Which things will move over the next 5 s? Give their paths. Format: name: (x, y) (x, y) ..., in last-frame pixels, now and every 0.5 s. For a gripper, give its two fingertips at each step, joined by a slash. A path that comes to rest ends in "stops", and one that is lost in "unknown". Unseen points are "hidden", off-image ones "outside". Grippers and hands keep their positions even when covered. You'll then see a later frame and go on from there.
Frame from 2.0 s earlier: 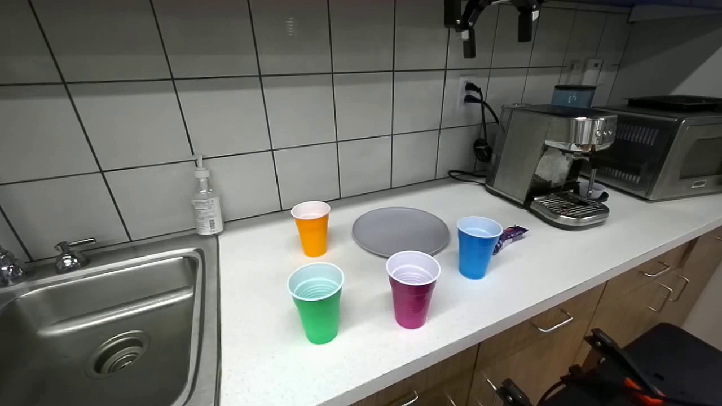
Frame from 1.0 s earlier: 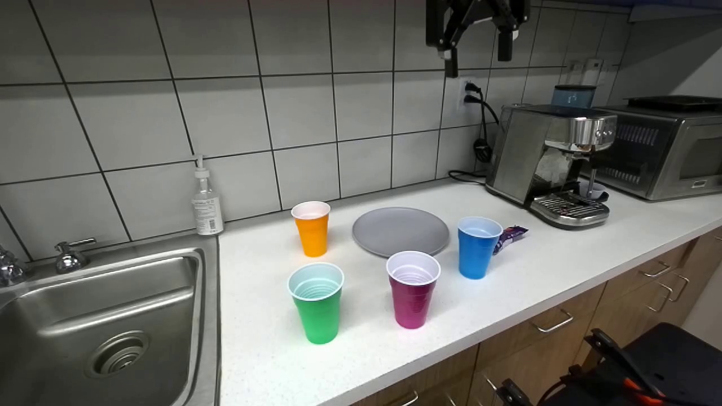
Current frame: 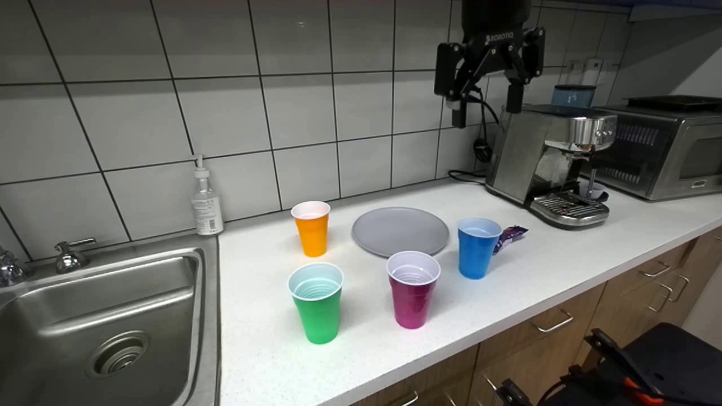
gripper: (510, 111)/(462, 126) (510, 113)/(463, 128) (505, 116)/(458, 130) (479, 131)/(433, 144) (449, 150)/(405, 164) (420, 176)/(377, 193) (398, 213)/(353, 231) (388, 247)/(340, 265) stops

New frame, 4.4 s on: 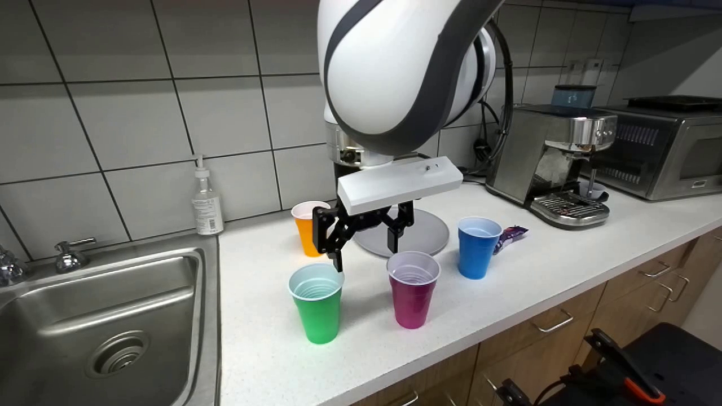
green plastic cup: (317, 302) (317, 302) (317, 302) (317, 302) (317, 302) (317, 302) (315, 302) (308, 302) (302, 297) (301, 267) (300, 237)
gripper: (389, 249)/(341, 267) (388, 249)/(340, 267) (372, 246)/(323, 265) (367, 258)/(320, 280) (364, 271)/(318, 293) (360, 276)/(323, 294) (346, 284)/(336, 289) (334, 284)/(332, 285) (325, 280)/(323, 281) (317, 250)/(314, 251) (327, 221)/(324, 221)

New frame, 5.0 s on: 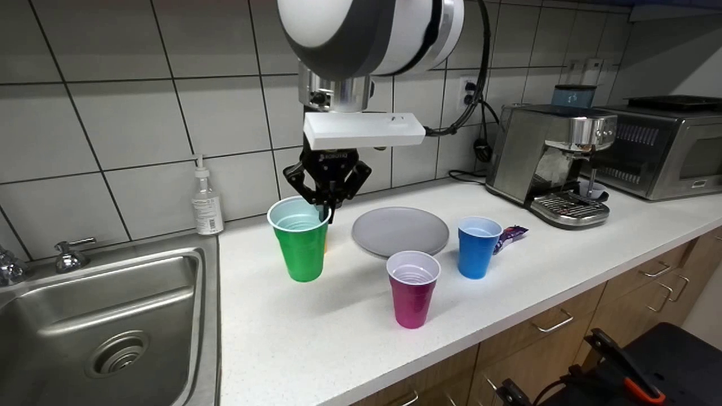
green plastic cup: (300, 237) (323, 222) (347, 207) (366, 204) (377, 212) (387, 213) (397, 210) (407, 213) (414, 222) (416, 227) (418, 231)
gripper: (327, 221)/(324, 221) (352, 199)/(349, 200) (371, 186)/(369, 187) (389, 185)/(387, 185) (399, 194)/(397, 195) (406, 193)/(404, 193) (417, 189)/(415, 189) (427, 191)/(426, 192) (434, 202)/(432, 203) (437, 208)/(435, 209) (439, 211)/(437, 212)

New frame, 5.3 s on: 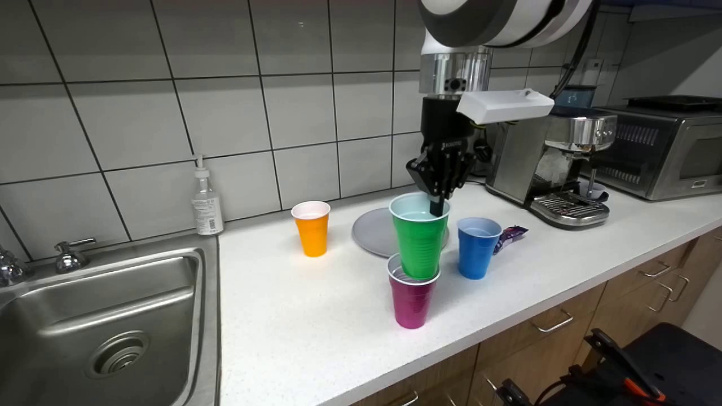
green plastic cup: (420, 233) (416, 237) (412, 241) (410, 245) (409, 251) (409, 257) (411, 263) (412, 266) (412, 275) (411, 285) (411, 285)
gripper: (439, 213)/(437, 214) (436, 213)/(434, 214) (432, 217)/(431, 218) (428, 222)/(426, 223) (427, 229)/(425, 230) (428, 236)/(426, 237) (430, 242)/(428, 243) (431, 245)/(430, 246) (437, 245)/(427, 250) (446, 235)/(418, 249) (449, 223)/(415, 238)

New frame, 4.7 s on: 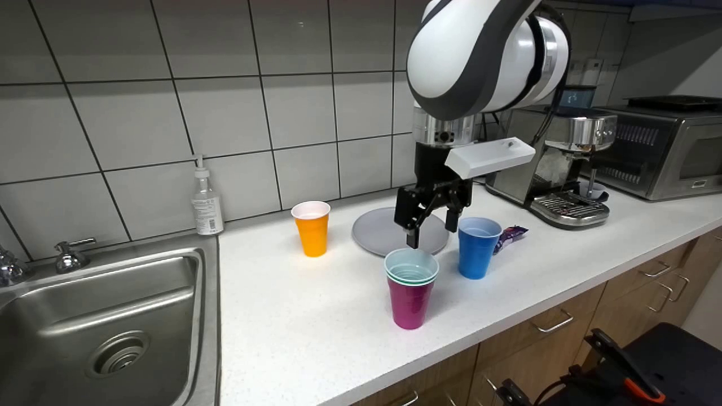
gripper: (448, 230)/(415, 246) (451, 215)/(417, 228) (458, 204)/(424, 217) (470, 202)/(435, 213) (472, 213)/(438, 224) (468, 219)/(433, 230) (467, 220)/(432, 230) (469, 222)/(433, 232) (474, 229)/(439, 239) (470, 234)/(441, 242) (460, 239)/(452, 241)

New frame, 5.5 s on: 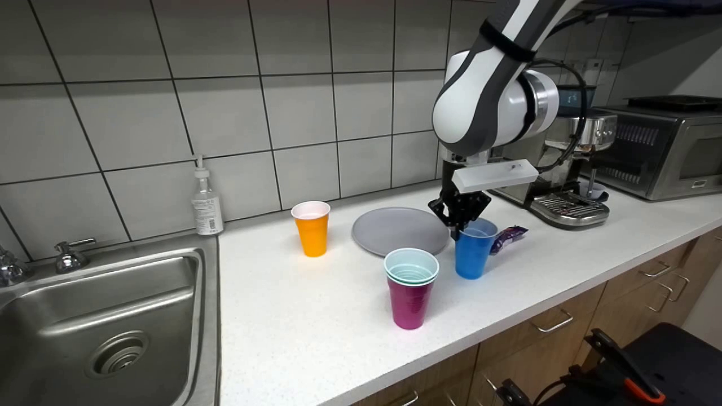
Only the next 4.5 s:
blue plastic cup: (475, 247) (470, 239) (465, 213) (460, 203) (453, 197) (446, 201) (439, 203) (430, 202) (423, 208) (425, 213)
gripper: (457, 238)/(456, 238) (456, 228)/(454, 229) (451, 204)/(450, 204) (447, 192)/(446, 193) (439, 186)/(438, 187) (433, 190)/(432, 191) (426, 192)/(424, 193) (419, 190)/(417, 192) (411, 197)/(409, 198) (413, 202)/(412, 204)

